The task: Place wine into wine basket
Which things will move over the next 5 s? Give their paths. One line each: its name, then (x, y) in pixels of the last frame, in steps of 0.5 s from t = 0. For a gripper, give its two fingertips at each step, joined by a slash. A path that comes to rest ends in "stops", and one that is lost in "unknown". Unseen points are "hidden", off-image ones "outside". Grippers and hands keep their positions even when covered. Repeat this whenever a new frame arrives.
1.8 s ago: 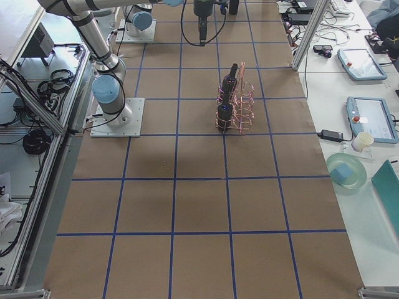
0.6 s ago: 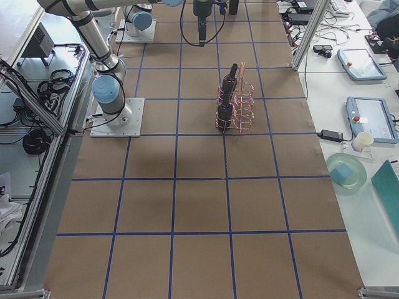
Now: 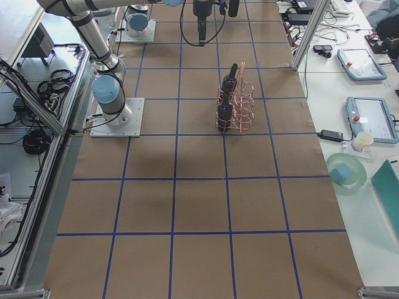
dark wine bottle: (234, 3) (225, 13) (216, 22) (207, 32) (205, 35) (203, 37) stops
robot's left gripper: outside outside (219, 6)/(219, 9) (208, 18)/(208, 20) (204, 22)/(204, 25) (204, 24)/(204, 27) (207, 13)/(205, 21) outside outside outside outside
robot's right gripper: (201, 35)/(201, 47) (201, 35)/(201, 47) (201, 35)/(201, 47) (201, 35)/(201, 47) (201, 35)/(201, 47) (201, 36)/(201, 48) (201, 36)/(201, 49) (202, 34)/(201, 47) (204, 32)/(204, 45) (205, 30)/(205, 43) (206, 19)/(205, 32)

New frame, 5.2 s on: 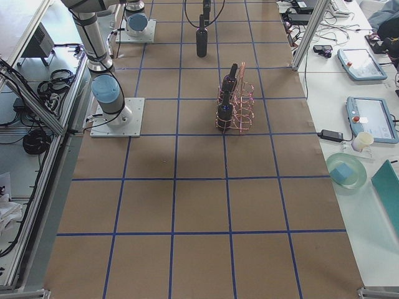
robot's right gripper: (208, 13)/(207, 25) (205, 6)/(201, 16) (201, 11)/(198, 20) (201, 18)/(198, 27) (201, 19)/(198, 27) (203, 19)/(201, 26) (203, 19)/(201, 27) (203, 20)/(201, 27) (202, 23)/(201, 26) (204, 22)/(203, 25) (207, 20)/(206, 23)

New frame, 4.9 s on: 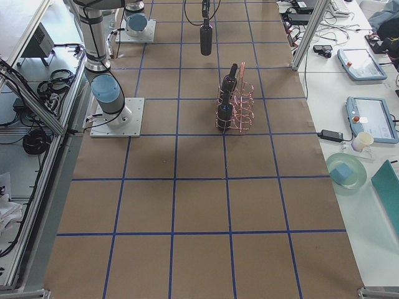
dark wine bottle: (206, 35) (211, 47) (216, 59) (221, 67) (227, 73) (230, 78) (230, 82) (230, 84) (229, 87) (229, 90) (228, 93)
robot's right gripper: (207, 19)/(206, 23) (207, 28)/(207, 32) (211, 42)/(212, 46) (226, 49)/(227, 54) (231, 55)/(232, 60) (232, 61)/(233, 66) (232, 65)/(233, 70) (232, 66)/(232, 72) (231, 68)/(231, 73) (229, 71)/(229, 76) (228, 76)/(229, 81)

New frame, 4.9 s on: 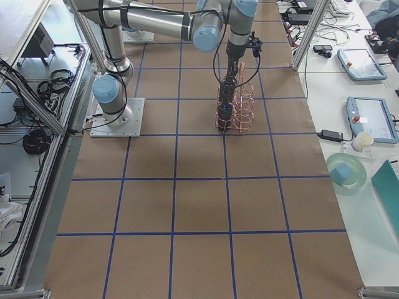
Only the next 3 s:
robot's right gripper: (228, 75)/(229, 80) (228, 79)/(229, 84) (228, 82)/(228, 87) (230, 78)/(230, 89) (230, 60)/(230, 74) (219, 36)/(218, 48) (218, 34)/(217, 46)

